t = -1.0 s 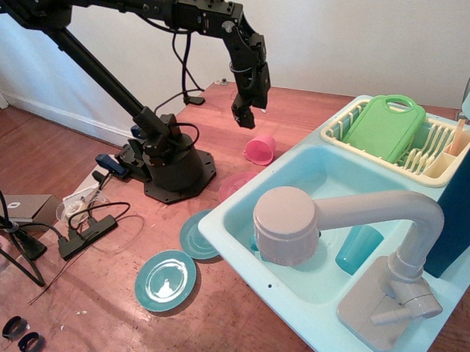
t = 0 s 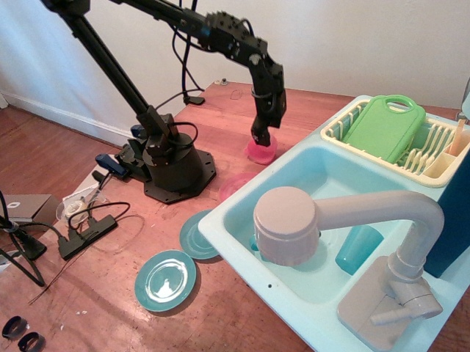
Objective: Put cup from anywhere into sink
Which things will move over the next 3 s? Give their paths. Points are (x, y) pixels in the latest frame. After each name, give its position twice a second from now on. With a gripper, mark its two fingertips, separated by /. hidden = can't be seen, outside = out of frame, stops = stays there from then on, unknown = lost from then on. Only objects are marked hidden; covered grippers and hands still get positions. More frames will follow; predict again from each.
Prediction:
pink cup with handle: (261, 150) (257, 157) (255, 161) (262, 159) (269, 119) (312, 154) (342, 201)
robot gripper: (266, 145)/(255, 139) (263, 160)/(252, 153) (269, 160)/(257, 154) (277, 160)/(264, 153) (286, 117)/(269, 113) (334, 156)/(309, 153) (364, 205)/(336, 202)

